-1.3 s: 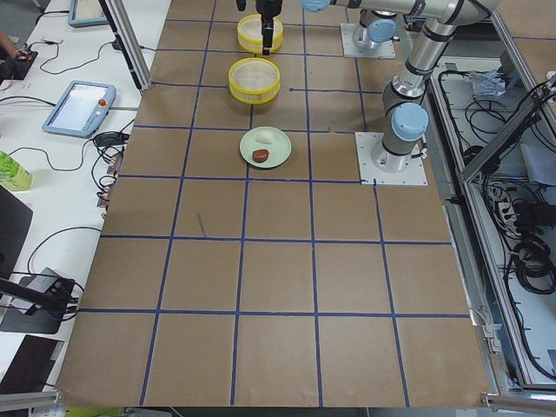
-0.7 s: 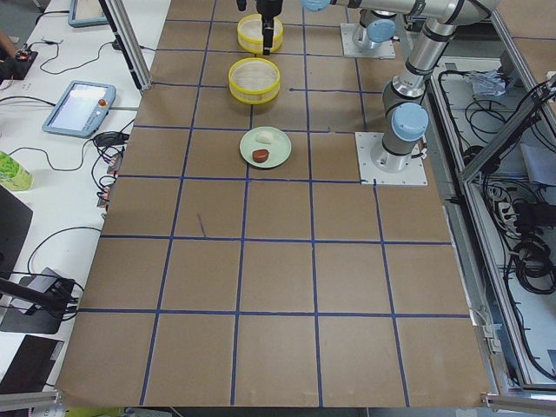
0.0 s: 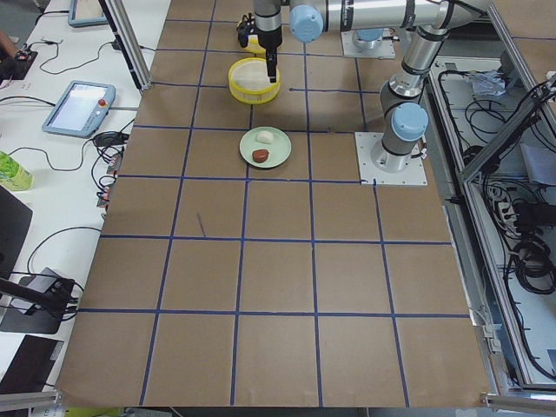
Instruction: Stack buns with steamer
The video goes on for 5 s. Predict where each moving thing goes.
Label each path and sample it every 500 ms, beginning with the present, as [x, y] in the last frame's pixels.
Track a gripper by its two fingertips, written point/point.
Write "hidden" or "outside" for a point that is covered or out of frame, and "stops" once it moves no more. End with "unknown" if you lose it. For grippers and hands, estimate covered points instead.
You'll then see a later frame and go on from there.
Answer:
white bun: [264, 137] [264, 137] [264, 137] [264, 137] [254, 122] [247, 107] [250, 95] [253, 83] hidden hidden hidden
yellow steamer basket: [260, 34] [260, 34] [260, 34] [260, 34] [259, 29] [259, 25] [257, 26] [256, 27] [255, 40] [253, 54] [253, 60]
left gripper: [273, 83]/[274, 76] [269, 101]/[272, 95] [266, 119]/[271, 114] [263, 137]/[269, 133] [252, 123]/[260, 120] [244, 106]/[252, 105] [247, 94]/[254, 93] [249, 83]/[256, 81] [251, 117]/[255, 112] [253, 152]/[254, 144] [251, 147]/[254, 140]
right gripper: outside outside outside [263, 23]/[263, 17] [261, 17]/[261, 13] [260, 13]/[260, 10] [259, 14]/[259, 11] [258, 16]/[258, 12] [259, 28]/[259, 25] [260, 42]/[260, 38] [259, 46]/[259, 42]

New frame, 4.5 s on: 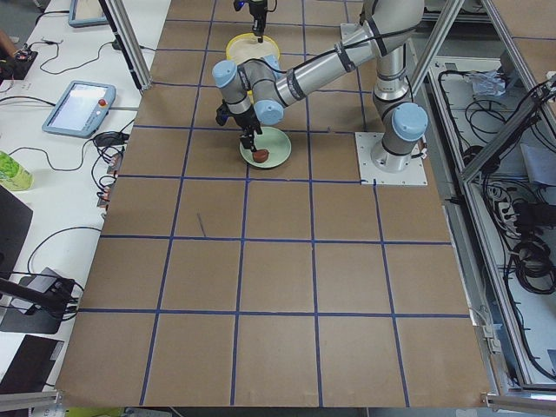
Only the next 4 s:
brown bun: [261, 155] [257, 147] [253, 139] [252, 120] [251, 98] [251, 75] [249, 63] [245, 55] [245, 55]
yellow steamer basket: [253, 54] [253, 60] [254, 65] stops
left gripper: [253, 152]/[254, 144] [251, 147]/[254, 140] [250, 141]/[254, 136] [251, 120]/[255, 114] [253, 93]/[256, 87] [255, 66]/[257, 60] [259, 51]/[261, 45] [266, 43]/[267, 37] [270, 51]/[271, 45]

